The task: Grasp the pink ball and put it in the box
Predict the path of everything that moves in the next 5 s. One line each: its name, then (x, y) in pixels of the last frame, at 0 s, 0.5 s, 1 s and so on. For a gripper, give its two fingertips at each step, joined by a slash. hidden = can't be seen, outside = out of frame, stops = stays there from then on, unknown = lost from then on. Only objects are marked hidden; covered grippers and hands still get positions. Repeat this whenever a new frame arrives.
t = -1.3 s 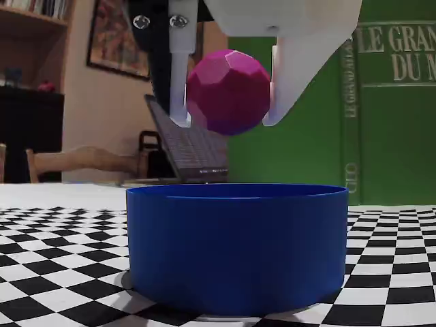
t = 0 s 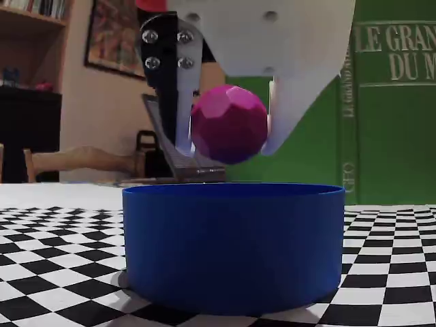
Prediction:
pink faceted ball: (229, 124) (229, 135) (229, 159) (228, 203) (228, 230) hidden hidden hidden hidden hidden hidden
gripper: (188, 154)/(265, 153) (188, 165)/(265, 164) (182, 172)/(265, 171) (164, 172)/(265, 172) (149, 145)/(263, 153) (142, 105)/(261, 123) outside outside outside (247, 108)/(247, 102) (249, 154)/(249, 144)

